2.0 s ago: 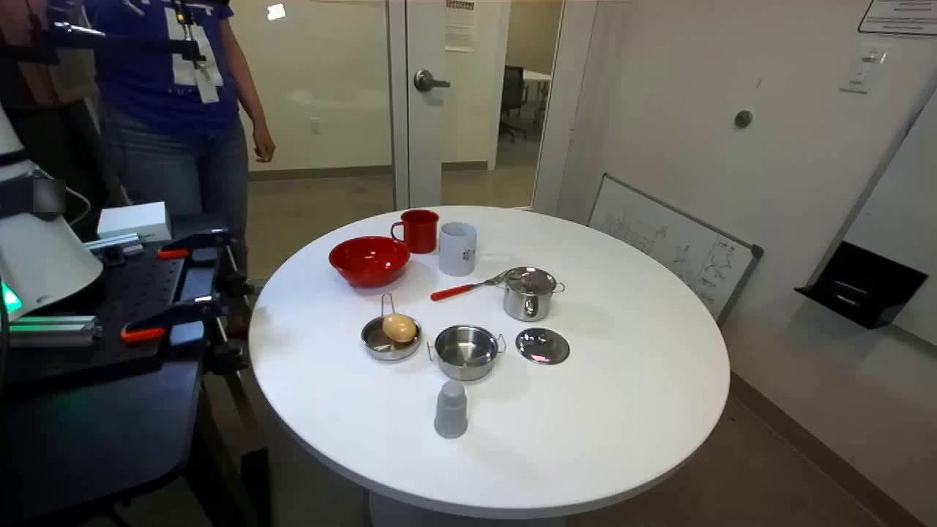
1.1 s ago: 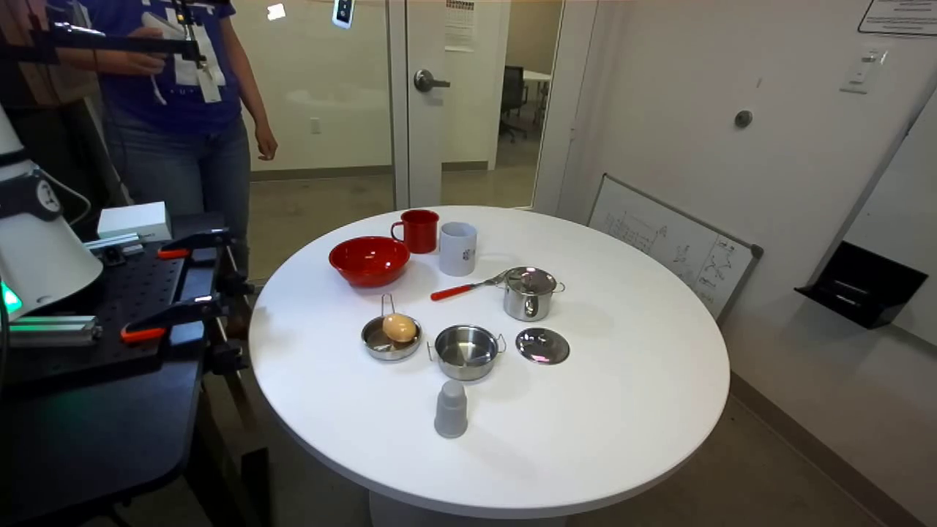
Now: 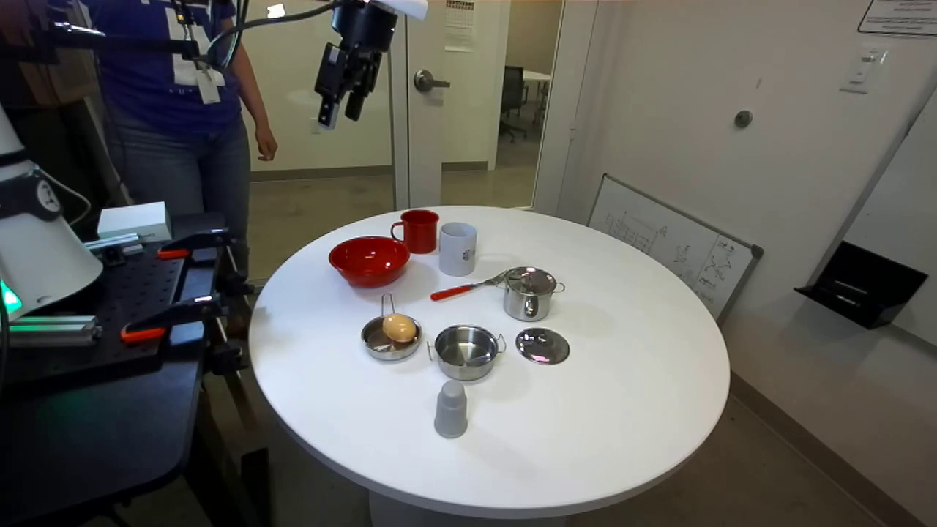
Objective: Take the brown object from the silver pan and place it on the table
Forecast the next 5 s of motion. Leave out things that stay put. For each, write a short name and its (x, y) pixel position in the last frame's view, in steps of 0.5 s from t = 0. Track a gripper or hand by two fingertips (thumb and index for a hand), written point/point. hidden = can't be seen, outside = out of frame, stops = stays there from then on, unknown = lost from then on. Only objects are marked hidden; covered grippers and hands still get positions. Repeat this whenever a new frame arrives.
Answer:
gripper: (328, 130)/(352, 122) (352, 166)/(377, 154) (370, 242)/(404, 225) (359, 282)/(401, 268) (358, 289)/(399, 275) (358, 302)/(395, 284) (370, 325)/(402, 301) (375, 334)/(406, 310) (378, 335)/(407, 313) stops

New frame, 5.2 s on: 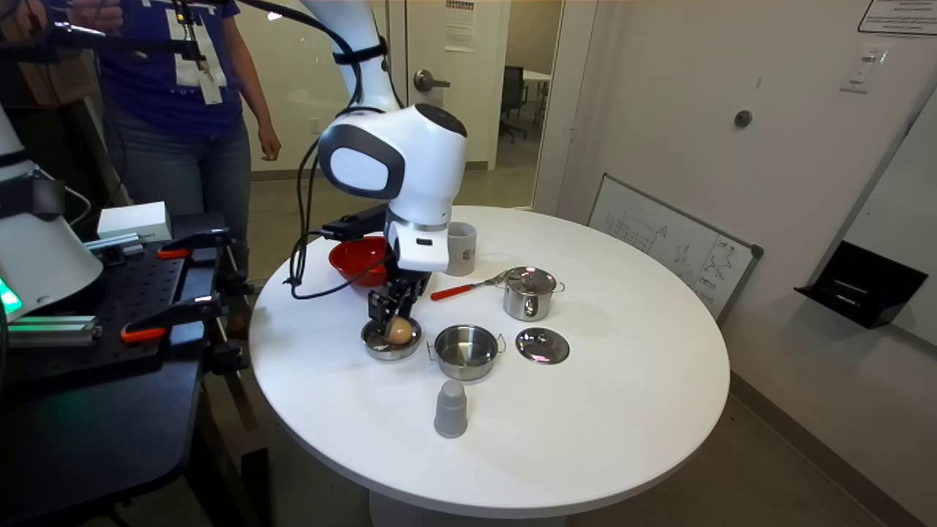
brown egg-shaped object: (397, 329) (398, 331) (398, 331) (399, 331) (402, 327) (413, 314) (424, 302) (439, 296) (453, 300) (465, 306) (473, 306)
human hand on the left: (116, 6)/(123, 19) (114, 7)/(122, 22) (114, 7)/(122, 22) (105, 4)/(112, 17) (94, 0)/(100, 10) outside outside (172, 1)/(180, 12) (178, 5)/(187, 21) stops
gripper: (384, 334)/(404, 319) (381, 337)/(401, 321) (381, 338)/(397, 326) (381, 338)/(397, 326) (384, 336)/(400, 324) (394, 324)/(409, 312) (409, 312)/(420, 300) (424, 305)/(432, 294) (440, 311)/(445, 298) (446, 318)/(450, 305) (450, 318)/(454, 305)

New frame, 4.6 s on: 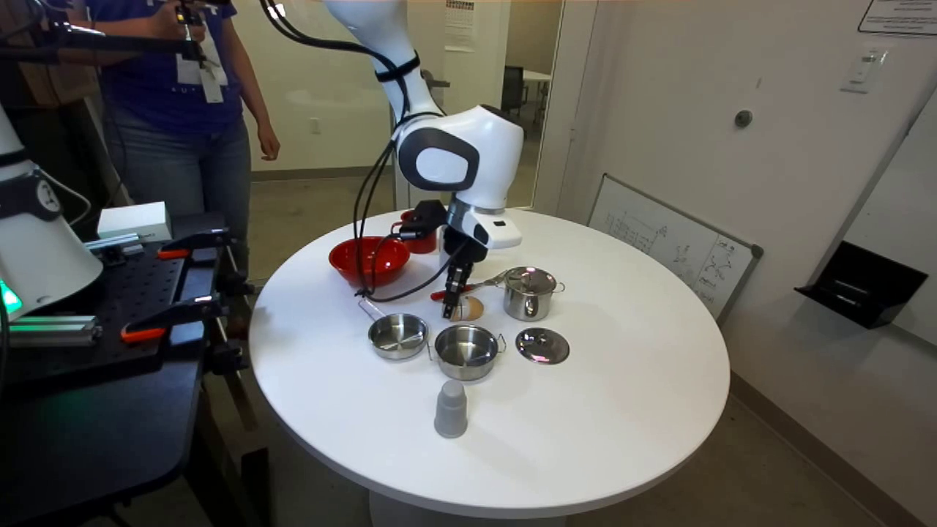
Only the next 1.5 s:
brown egg-shaped object: (467, 307) (475, 306) (482, 304) (489, 303)
human hand on the left: (182, 9)/(190, 26) (178, 6)/(186, 19) (175, 3)/(182, 11) (171, 0)/(179, 4)

